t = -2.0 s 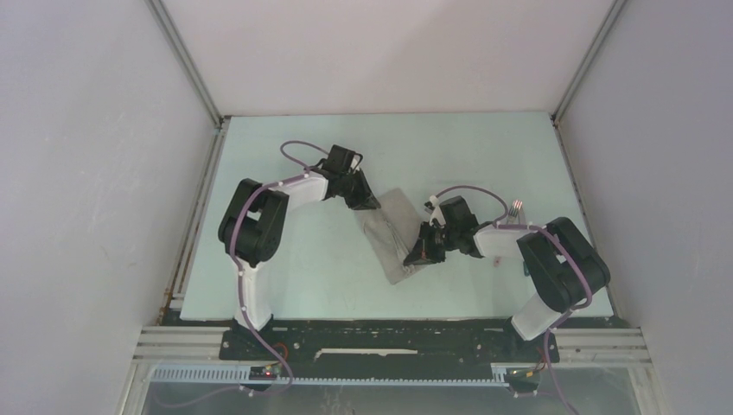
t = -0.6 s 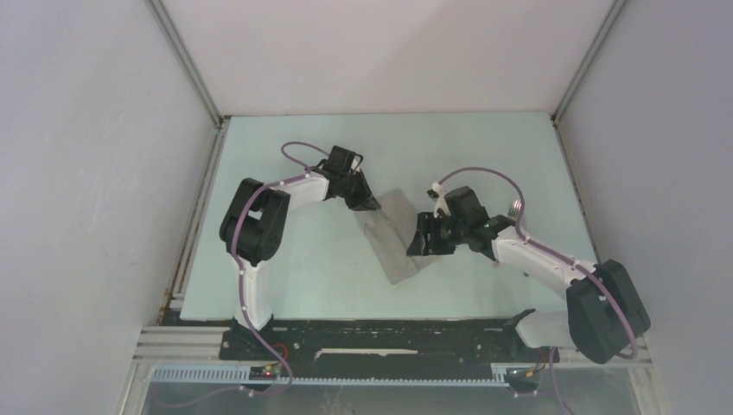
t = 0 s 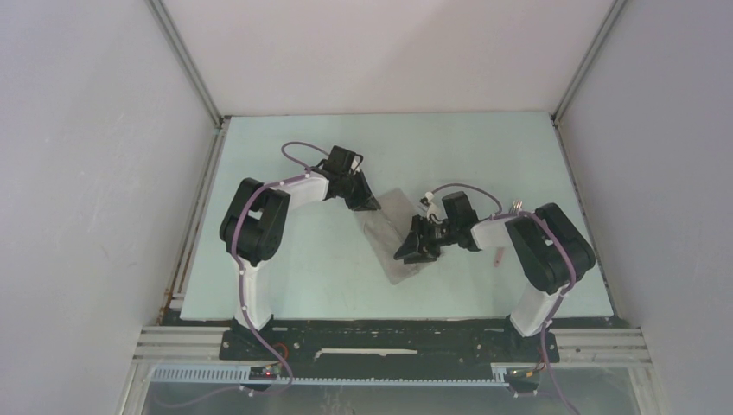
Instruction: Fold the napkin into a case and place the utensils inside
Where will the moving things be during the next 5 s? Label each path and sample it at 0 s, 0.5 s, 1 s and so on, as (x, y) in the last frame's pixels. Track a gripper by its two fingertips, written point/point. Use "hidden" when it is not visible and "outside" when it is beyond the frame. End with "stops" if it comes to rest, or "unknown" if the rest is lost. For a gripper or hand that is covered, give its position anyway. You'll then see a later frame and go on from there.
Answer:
robot's left gripper: (379, 207)/(379, 207) (374, 196)/(391, 186) (380, 203)/(380, 203) (379, 205)/(379, 205) (379, 206)/(379, 206) (379, 206)/(379, 206) (379, 206)/(379, 206) (379, 206)/(379, 206) (380, 206)/(380, 206) (380, 202)/(381, 201) (383, 187)/(384, 186)
robot's right gripper: (395, 256)/(404, 260) (397, 253)/(405, 259) (397, 253)/(405, 259) (396, 253)/(405, 259) (376, 234)/(390, 238) (353, 229)/(364, 235) (358, 241)/(370, 247) (368, 259)/(378, 265) (377, 270)/(387, 275) (400, 253)/(412, 257) (424, 228)/(439, 235)

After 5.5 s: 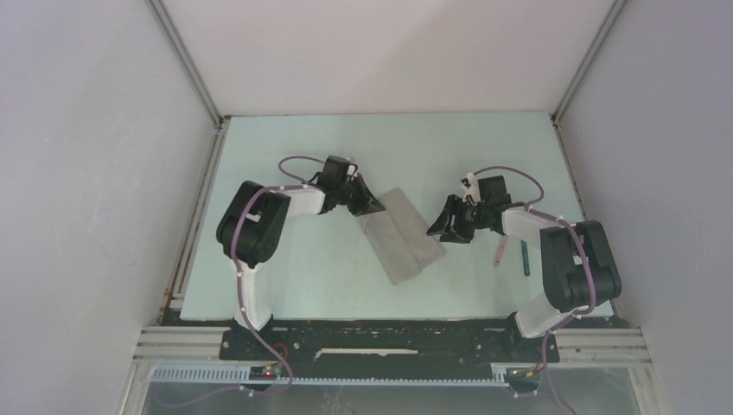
robot's left gripper: (384, 208)/(384, 208) (377, 206)/(377, 206) (376, 203)/(376, 203) (377, 200)/(377, 199) (385, 230)/(397, 227) (388, 235)/(402, 233) (385, 227)/(401, 224) (383, 213)/(389, 211) (388, 199)/(396, 195) (381, 197)/(389, 193) (367, 211)/(374, 207)
robot's right gripper: (428, 232)/(439, 238) (433, 243)/(435, 245) (429, 250)/(430, 250) (426, 247)/(435, 251) (427, 246)/(439, 251) (421, 243)/(433, 248) (411, 217)/(422, 222) (403, 205)/(411, 208) (402, 207)/(403, 207) stops

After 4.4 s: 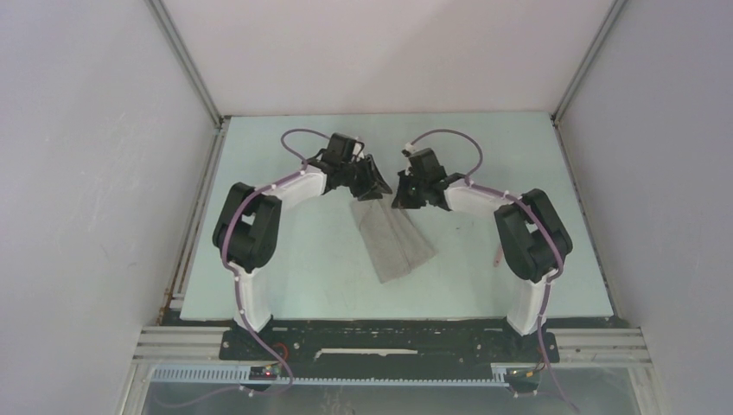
robot's left gripper: (382, 196)/(390, 191) (367, 211)/(374, 207) (372, 211)/(381, 205) (388, 230)/(405, 228) (398, 245)/(419, 249) (397, 247)/(414, 250) (397, 245)/(416, 249) (405, 249)/(423, 256) (412, 247)/(423, 252) (419, 250)/(419, 250) (402, 249)/(402, 249)
robot's right gripper: (394, 206)/(394, 206) (397, 206)/(397, 206) (399, 199)/(410, 200) (428, 233)/(442, 242) (426, 247)/(435, 255) (425, 246)/(435, 254) (427, 251)/(428, 251) (421, 248)/(421, 248) (419, 245)/(419, 245) (418, 243)/(418, 243) (422, 222)/(435, 237)

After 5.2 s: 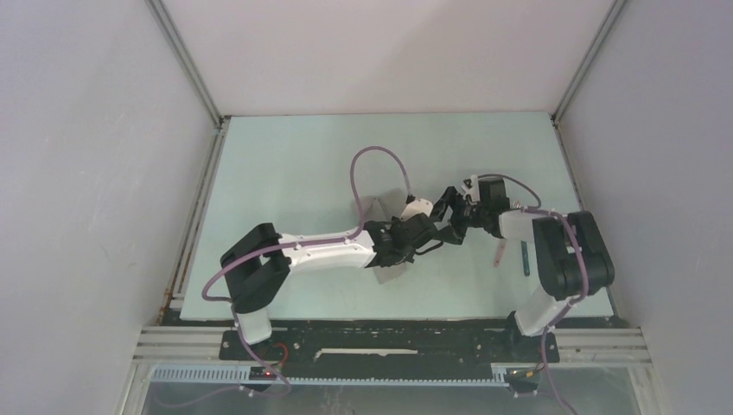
robot's left gripper: (404, 245)/(404, 245) (402, 245)/(402, 245) (401, 243)/(401, 243) (401, 244)/(401, 244) (405, 245)/(405, 245) (384, 239)/(404, 242) (353, 209)/(357, 207) (358, 212)/(360, 211) (362, 211)/(364, 209) (355, 213)/(358, 211) (350, 215)/(352, 214)
robot's right gripper: (418, 220)/(430, 236) (402, 211)/(413, 229) (394, 201)/(404, 217) (396, 200)/(402, 210) (397, 204)/(399, 207) (396, 205)/(396, 205) (391, 203)/(391, 203) (380, 205)/(380, 205) (369, 207)/(369, 207) (372, 214)/(372, 214) (367, 216)/(367, 216)

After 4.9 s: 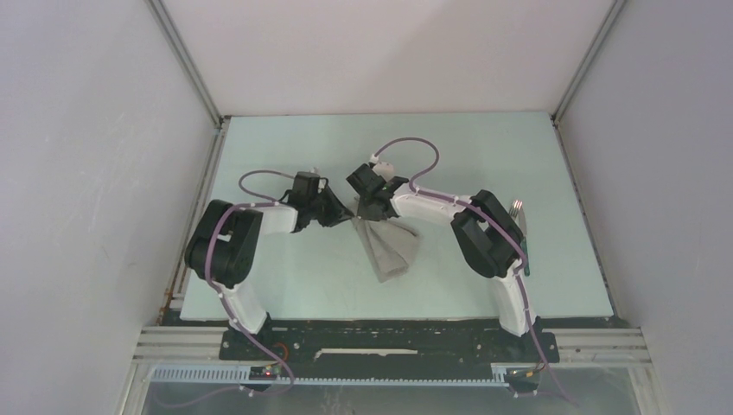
robot's left gripper: (350, 216)/(352, 214) (351, 216)/(352, 215) (343, 208)/(345, 206) (340, 198)/(342, 197) (339, 192)/(340, 192) (356, 198)/(356, 198) (347, 215)/(347, 215) stops
robot's right gripper: (367, 216)/(367, 216) (355, 216)/(367, 219) (350, 210)/(362, 215) (351, 207)/(357, 211) (352, 212)/(356, 215) (350, 221)/(351, 221) (352, 220)/(360, 224) (398, 210)/(414, 219) (395, 228)/(405, 237) (380, 242)/(388, 248) (376, 254)/(386, 258)

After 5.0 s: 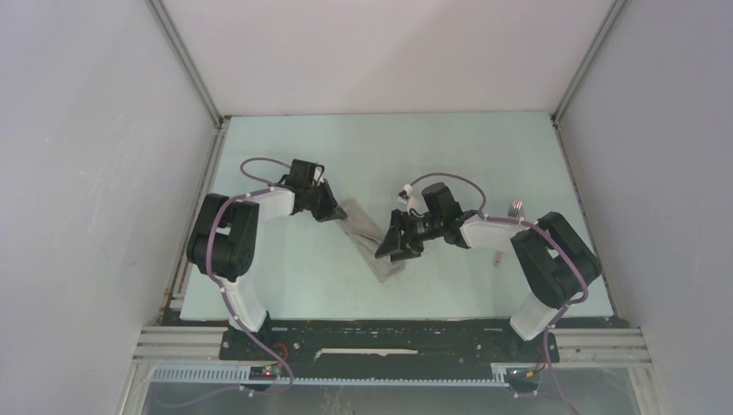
robot's left gripper: (345, 215)/(345, 215) (345, 215)/(345, 215) (345, 215)/(345, 215) (345, 215)/(345, 215) (336, 204)/(344, 199) (313, 217)/(324, 209) (304, 224)/(316, 215) stops
robot's right gripper: (376, 256)/(386, 259) (376, 274)/(388, 277) (376, 240)/(386, 244) (368, 257)/(375, 260) (368, 262)/(379, 261) (342, 214)/(358, 207) (331, 212)/(343, 206) (333, 214)/(345, 209) (333, 213)/(345, 207) (335, 218)/(345, 212) (341, 214)/(341, 214)

